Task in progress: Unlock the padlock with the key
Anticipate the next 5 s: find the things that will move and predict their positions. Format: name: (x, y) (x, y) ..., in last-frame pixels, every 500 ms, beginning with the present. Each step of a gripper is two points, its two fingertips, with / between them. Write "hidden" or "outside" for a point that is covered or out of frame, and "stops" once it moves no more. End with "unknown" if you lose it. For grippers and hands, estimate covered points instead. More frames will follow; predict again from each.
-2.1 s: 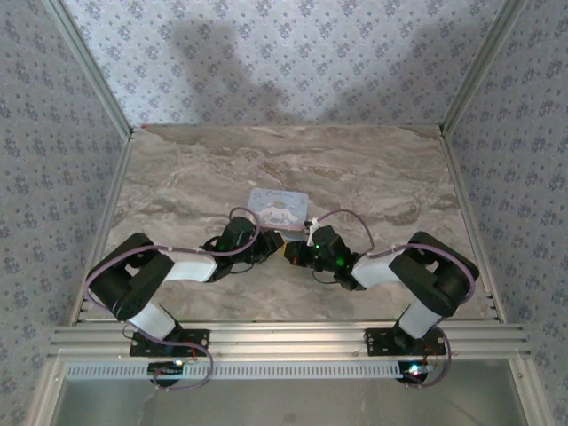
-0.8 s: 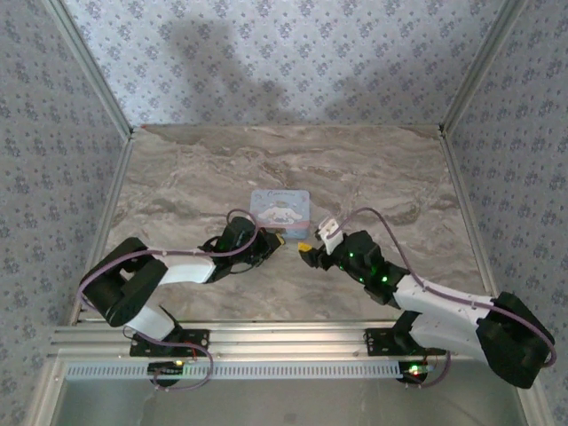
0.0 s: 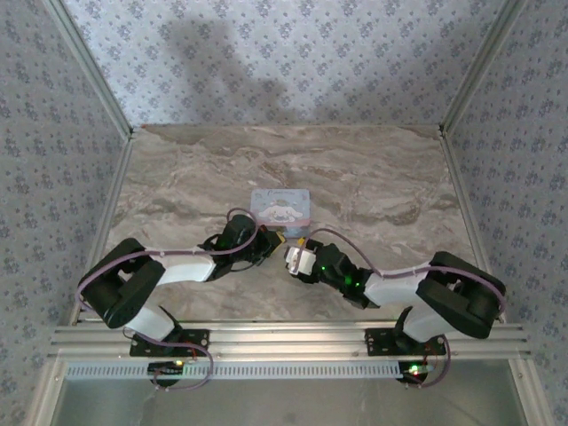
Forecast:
light blue cartoon tin box: (280, 213) (280, 213) (280, 213) (280, 212) (282, 209) (283, 206) (284, 204) (285, 205) (285, 205) (288, 205) (291, 205)
small blue padlock: (280, 235) (280, 235) (280, 234) (280, 234) (285, 232) (291, 230) (293, 230) stops
robot's left gripper: (281, 241)/(281, 241) (281, 241)/(282, 241) (282, 240)/(282, 240) (282, 241)/(282, 240) (281, 238)/(282, 238) (280, 240)/(285, 234) (255, 230)/(265, 219) (237, 229)/(250, 216) (242, 214)/(258, 202) (251, 216)/(266, 206) (259, 216)/(272, 208)
robot's right gripper: (291, 261)/(299, 243) (285, 256)/(292, 242) (284, 249)/(288, 242) (285, 246)/(287, 242) (286, 242)/(287, 242) (293, 239)/(294, 239) (294, 239)/(295, 239) (293, 243)/(294, 243) (303, 241)/(312, 244) (304, 235)/(317, 236) (296, 231)/(308, 231)

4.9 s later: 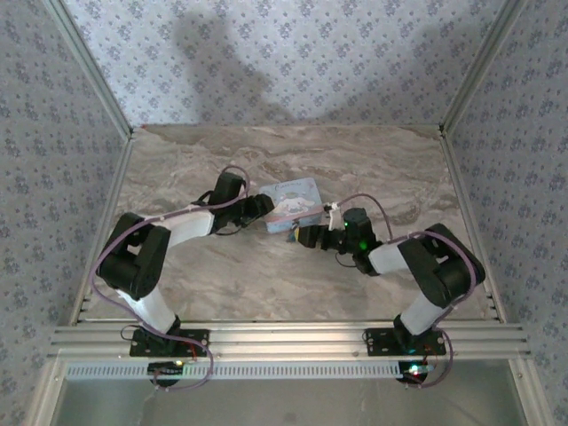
small blue padlock: (293, 234) (293, 234) (292, 233) (292, 233) (293, 233) (294, 234) (295, 234) (296, 233) (298, 228) (300, 225) (308, 221)
small silver key: (289, 241) (289, 241) (289, 240) (289, 240) (290, 240) (291, 241) (292, 241) (294, 241) (297, 235) (299, 232) (306, 228)
robot's right gripper: (296, 232)/(309, 231) (292, 229)/(303, 228) (289, 226)/(299, 225) (290, 228)/(297, 227) (292, 228)/(297, 228) (294, 228)/(298, 228) (297, 228)/(298, 228) (299, 227)/(299, 227) (303, 223)/(303, 223) (304, 221)/(305, 221) (313, 218)/(313, 218)

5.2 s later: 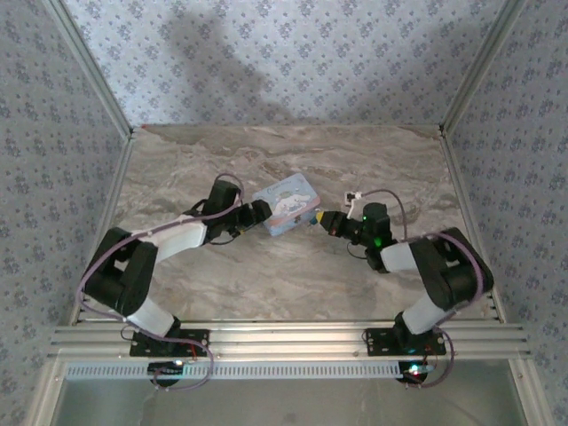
small blue padlock: (313, 219) (316, 239) (316, 266) (311, 277) (302, 272) (297, 268) stops
small silver key: (311, 226) (314, 247) (317, 274) (312, 285) (305, 280) (302, 275) stops
robot's left gripper: (250, 224)/(268, 213) (226, 214)/(249, 205) (210, 235)/(234, 229) (210, 238)/(234, 232) (211, 240)/(235, 233) (211, 240)/(235, 233) (203, 235)/(229, 226) (167, 221)/(199, 211) (156, 224)/(189, 220) (169, 217)/(200, 219) (165, 205)/(194, 204)
robot's right gripper: (318, 215)/(318, 215) (322, 222)/(323, 222) (318, 268)/(318, 267) (311, 271)/(311, 271) (297, 264)/(297, 264) (291, 260)/(299, 257) (318, 221)/(335, 218) (370, 207)/(400, 210) (382, 214)/(412, 219) (378, 207)/(409, 208) (377, 200)/(407, 201)

